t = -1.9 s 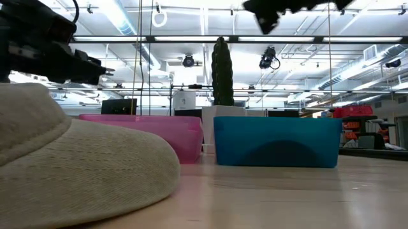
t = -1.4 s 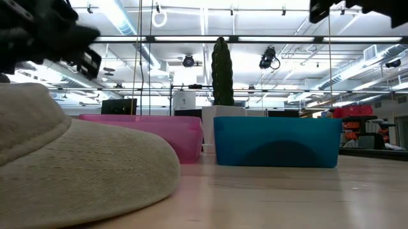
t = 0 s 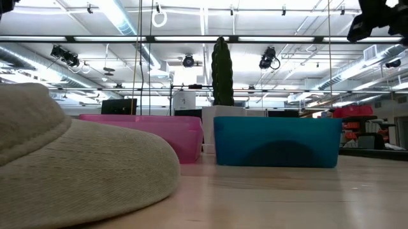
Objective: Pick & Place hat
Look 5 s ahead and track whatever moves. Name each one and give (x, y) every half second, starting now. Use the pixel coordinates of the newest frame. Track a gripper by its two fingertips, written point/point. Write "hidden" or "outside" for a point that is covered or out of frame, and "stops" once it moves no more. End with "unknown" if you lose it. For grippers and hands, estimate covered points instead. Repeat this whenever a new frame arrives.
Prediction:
robot's right gripper: outside (363, 31)/(341, 42) (358, 38)/(338, 48) stops

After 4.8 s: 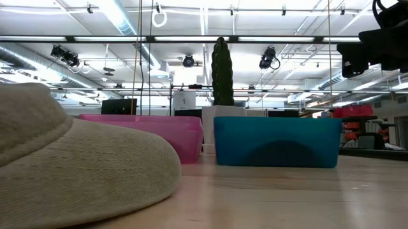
beige visor hat: hidden (16, 86) (85, 49) (162, 70) (159, 98) (162, 113) (159, 129) (159, 134) (159, 132) stops
robot's left gripper: outside outside (63, 14)/(63, 14) (154, 54)/(154, 54) (153, 86)/(153, 86) (156, 98)/(156, 98) (151, 131)/(151, 131) (150, 135)/(150, 135) (154, 132)/(152, 135) (154, 94)/(150, 96) (126, 59)/(105, 55)

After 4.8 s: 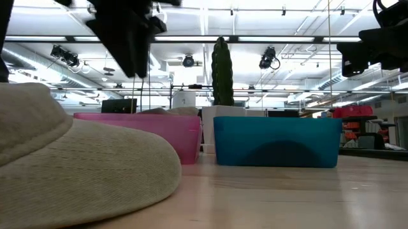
beige visor hat: (159, 128) (159, 128) (159, 128) (159, 128) (159, 128) (159, 128) (159, 128) (159, 130) (157, 135) (155, 135) (154, 134)
beige visor hat: (79, 156) (79, 156) (80, 158) (83, 147) (86, 55) (108, 61) (135, 91) (151, 114) (149, 126) (148, 126) (147, 123)
robot's left gripper: (142, 76)/(130, 76) (94, 36)/(52, 28) (84, 108)/(29, 112) (65, 128)/(64, 128) (121, 39)/(121, 39) (162, 41)/(162, 41) (178, 71)/(178, 71) (168, 116)/(168, 116) (161, 141)/(161, 141) (163, 123)/(163, 124) (169, 97)/(170, 97)

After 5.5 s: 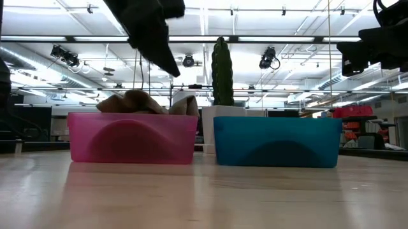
robot's left gripper: (178, 74)/(178, 73) (173, 25)/(171, 22) (136, 13)/(133, 9) outside outside outside (94, 3)/outside (98, 18)/(94, 14) (96, 40)/(91, 38) (87, 46)/(81, 44) (92, 44)/(87, 42)

